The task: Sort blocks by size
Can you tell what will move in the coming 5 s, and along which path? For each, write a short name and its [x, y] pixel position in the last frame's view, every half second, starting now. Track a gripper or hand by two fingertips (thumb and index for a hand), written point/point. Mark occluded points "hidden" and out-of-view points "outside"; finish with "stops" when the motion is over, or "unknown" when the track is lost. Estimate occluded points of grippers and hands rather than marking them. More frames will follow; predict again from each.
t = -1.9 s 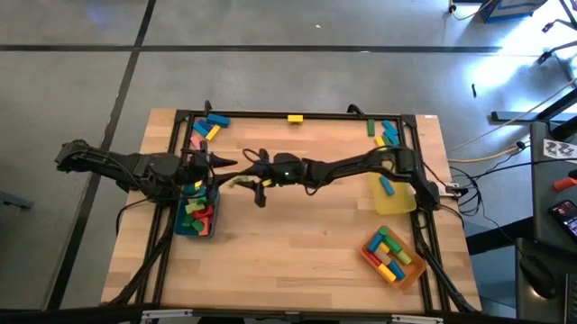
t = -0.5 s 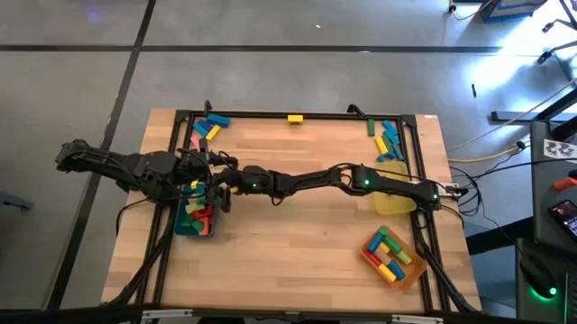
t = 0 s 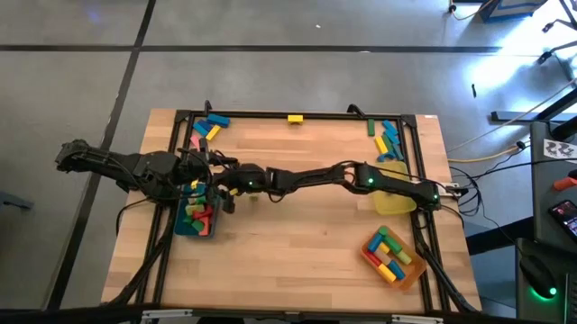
robot's left gripper: [237, 160]/[239, 169] [237, 160]/[238, 169] [237, 160]/[238, 169] [241, 149]/[245, 163] [251, 176]/[258, 189] [256, 186]/[263, 198] [256, 187]/[264, 197] [257, 185]/[266, 194] [258, 184]/[262, 190] [257, 190]/[258, 193] [249, 191]/[249, 193]
robot's right gripper: [207, 190]/[208, 182] [236, 188]/[236, 179] [281, 180]/[282, 172] [295, 174]/[298, 166] stops

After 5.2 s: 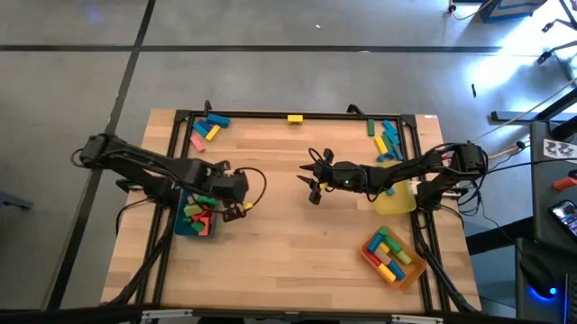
operator's hand: outside outside outside outside outside outside outside [314, 308]/[322, 292] [313, 297]/[324, 280] [312, 292]/[325, 277] [311, 297]/[324, 283]
robot's left gripper: [240, 192]/[241, 194] [212, 212]/[212, 215] [189, 227]/[189, 230] [188, 223]/[188, 229] [202, 211]/[203, 220] [250, 204]/[249, 213] [259, 206]/[257, 215] stops
robot's right gripper: [297, 176]/[300, 168] [297, 176]/[300, 168] [297, 176]/[300, 168] [297, 176]/[300, 168] [297, 176]/[300, 168] [297, 174]/[300, 166] [293, 153]/[301, 137] [290, 125]/[295, 112] [294, 124]/[298, 112] [297, 129]/[301, 117] [297, 131]/[300, 122]

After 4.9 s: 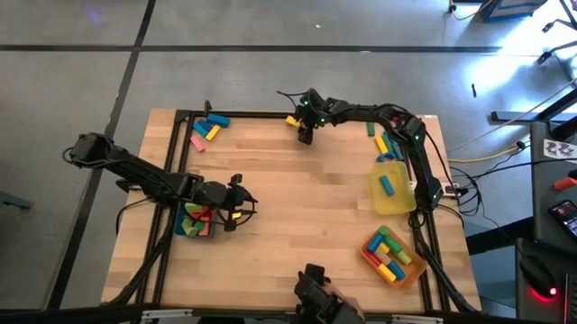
yellow rectangular block: [293, 121] [292, 121] [291, 122] [284, 121] [268, 126] [246, 151] [228, 171] [215, 190] [210, 190] stops
operator's hand: [311, 297]/[325, 283] [310, 297]/[323, 283] [308, 299]/[321, 285] [301, 307]/[313, 294] [290, 318]/[300, 305] outside outside outside outside outside outside
robot's left gripper: [258, 203]/[257, 212] [258, 203]/[257, 212] [258, 203]/[257, 212] [256, 202]/[256, 211] [247, 192]/[247, 201] [235, 164]/[237, 173] [227, 157]/[229, 166] stops
robot's right gripper: [298, 131]/[302, 121] [294, 127]/[297, 119] [295, 126]/[297, 121] [291, 126]/[293, 120] [273, 131]/[274, 124] [253, 155]/[253, 147] [232, 172]/[231, 164] [218, 196]/[217, 187] [211, 194]/[211, 186] [213, 198]/[212, 188] [221, 197]/[219, 181]

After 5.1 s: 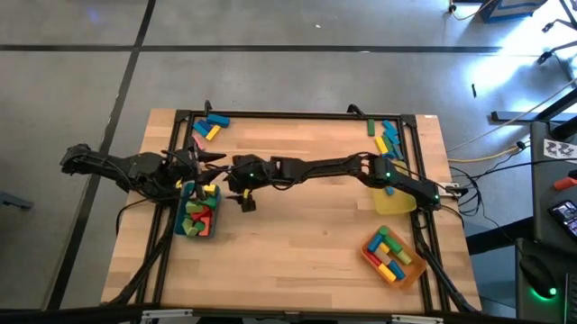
robot's left gripper: [226, 156]/[229, 165] [227, 157]/[229, 166] [230, 160]/[232, 169] [234, 143]/[239, 150] [222, 131]/[229, 137] [218, 134]/[225, 138] [217, 131]/[227, 137] [213, 133]/[221, 138] [216, 133]/[223, 137] [219, 128]/[224, 132] [214, 129]/[216, 131]
robot's right gripper: [226, 198]/[223, 181] [256, 185]/[255, 169] [299, 162]/[304, 146] [315, 130]/[326, 118] [304, 121]/[315, 108] [304, 120]/[314, 107] [305, 118]/[316, 105] stops

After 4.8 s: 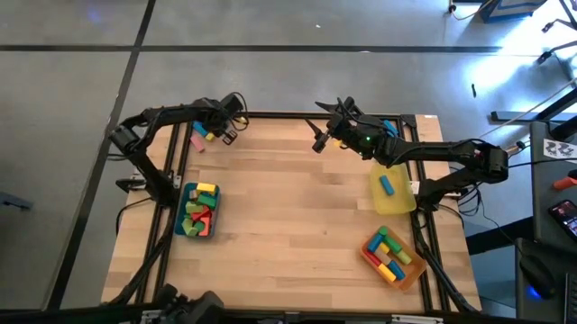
thin yellow block: [213, 132] [213, 132] [218, 139] [231, 153] hidden hidden hidden hidden hidden hidden [252, 151]
robot's left gripper: [212, 126]/[215, 128] [212, 129]/[213, 129] [220, 136]/[221, 136] [242, 158]/[242, 158] [243, 156]/[244, 157] [232, 147]/[237, 154] [232, 151]/[238, 158] [235, 157]/[239, 163] [238, 159]/[240, 162] [248, 155]/[250, 159] [251, 151]/[252, 157]
robot's right gripper: [305, 117]/[315, 102] [305, 118]/[315, 103] [305, 118]/[315, 103] [305, 119]/[315, 104] [305, 119]/[315, 104] [305, 119]/[315, 104] [305, 119]/[315, 104] [305, 119]/[315, 104] [305, 120]/[315, 105] [305, 135]/[312, 118] [296, 154]/[297, 135]

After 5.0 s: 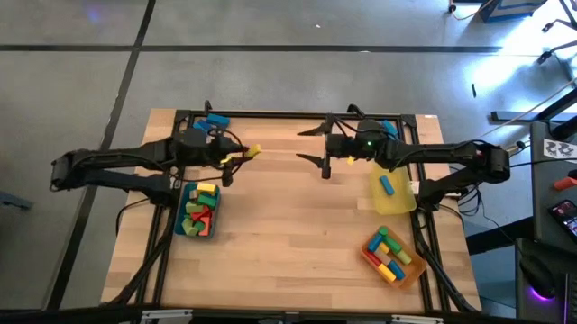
thin yellow block: [252, 151] [261, 154] [268, 155] [269, 156] [269, 157] [290, 139] [315, 133] hidden hidden hidden hidden
robot's left gripper: [251, 151]/[252, 157] [260, 152]/[261, 158] [268, 153]/[268, 160] [269, 154]/[269, 161] [268, 153]/[269, 163] [254, 163]/[255, 173] [249, 169]/[250, 179] stops
robot's right gripper: [296, 154]/[297, 135] [281, 155]/[281, 136] [268, 161]/[266, 143] [264, 165]/[262, 151] [264, 160]/[263, 153] [281, 144]/[282, 137] [326, 140]/[330, 134] [373, 157]/[380, 153] [387, 180]/[393, 177] [385, 181]/[395, 176] [375, 157]/[390, 148]

